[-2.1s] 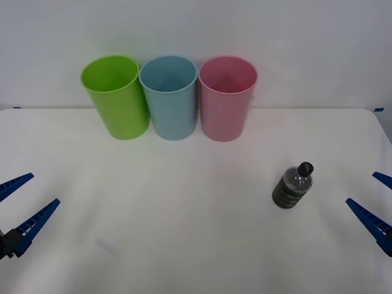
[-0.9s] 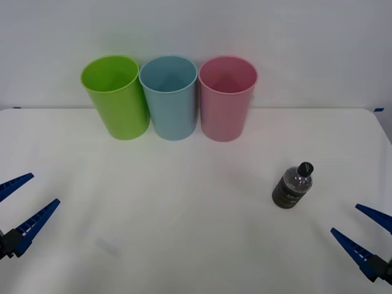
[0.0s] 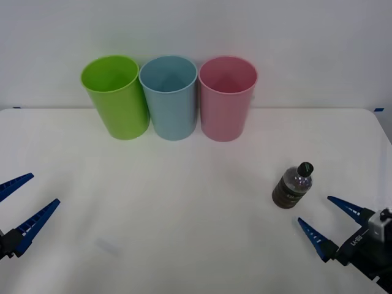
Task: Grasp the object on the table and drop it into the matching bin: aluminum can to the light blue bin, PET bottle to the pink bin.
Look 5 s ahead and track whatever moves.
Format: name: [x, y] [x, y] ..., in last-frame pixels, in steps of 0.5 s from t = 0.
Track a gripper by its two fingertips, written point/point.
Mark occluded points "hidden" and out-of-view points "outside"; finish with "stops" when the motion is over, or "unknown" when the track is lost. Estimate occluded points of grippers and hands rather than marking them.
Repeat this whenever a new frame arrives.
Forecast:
dark PET bottle with black cap: [293, 186] [293, 186] [291, 185] [290, 185] [290, 185] [289, 187] [288, 185] [289, 179] [292, 168] [299, 150] [301, 122]
robot's right gripper: [301, 218]/[328, 198] [282, 207]/[310, 189] [270, 198]/[298, 181] [265, 190]/[294, 174] [264, 188]/[294, 173] [273, 184]/[285, 177] [275, 182]/[284, 178] [275, 175]/[283, 170] [278, 163]/[286, 157] [282, 146]/[289, 140] [283, 117]/[290, 111]

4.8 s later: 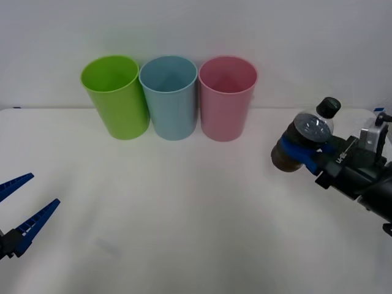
dark PET bottle with black cap: [304, 137] [297, 100] [290, 62] [264, 47] [240, 39] [232, 33] [232, 33] [224, 69] [220, 91] [220, 94] [220, 95]
robot's right gripper: [284, 131]/[291, 125] [283, 95]/[289, 89] [270, 64]/[277, 59] [247, 48]/[254, 45] [224, 39]/[231, 36] [216, 33]/[225, 31] [217, 32]/[225, 29] [211, 34]/[233, 28] [208, 39]/[237, 29] [223, 51]/[252, 37] [253, 74]/[281, 56]

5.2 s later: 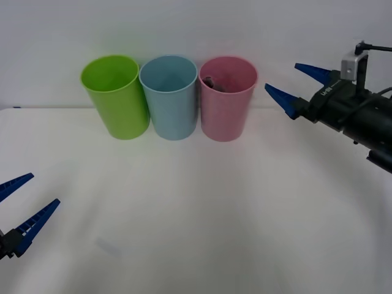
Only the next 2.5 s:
robot's right gripper: [267, 83]/[295, 65] [303, 111]/[330, 91] [324, 154]/[351, 133] [335, 191]/[362, 165] [342, 215]/[369, 186] [347, 233]/[369, 203]

